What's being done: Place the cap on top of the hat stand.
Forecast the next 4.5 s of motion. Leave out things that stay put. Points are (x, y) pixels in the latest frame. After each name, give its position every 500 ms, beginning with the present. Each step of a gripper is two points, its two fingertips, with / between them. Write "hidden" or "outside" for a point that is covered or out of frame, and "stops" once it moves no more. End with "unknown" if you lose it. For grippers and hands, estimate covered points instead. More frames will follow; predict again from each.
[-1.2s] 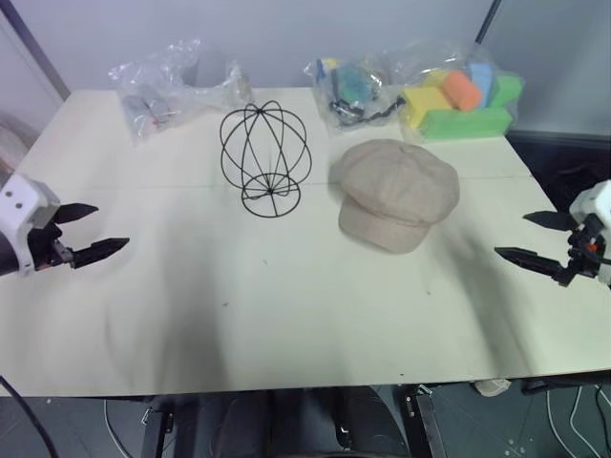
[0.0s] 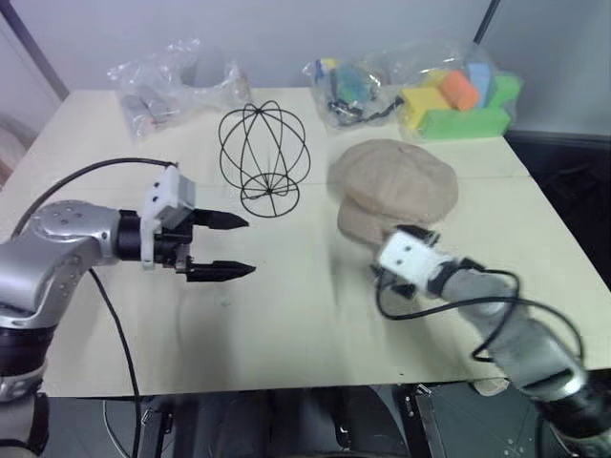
beige cap: (397, 194) (397, 192) (399, 179) (300, 70) (268, 79) (260, 122) (254, 156) (252, 154) (253, 157) (253, 159)
left gripper: (249, 224)/(256, 268) (257, 221)/(264, 265) (249, 203)/(260, 247) (175, 155)/(204, 189) (186, 157)/(215, 194) (223, 172)/(246, 217) (257, 186)/(273, 231) (277, 196)/(275, 206) (253, 199)/(247, 213) (239, 200)/(231, 217)
right gripper: (395, 226)/(370, 265) (384, 209)/(378, 230) (393, 191)/(390, 203) (319, 98)/(323, 110) (325, 113)/(324, 136) (357, 160)/(346, 196) (382, 194)/(365, 241) (380, 178)/(368, 226) (378, 183)/(365, 229) (376, 186)/(363, 231)

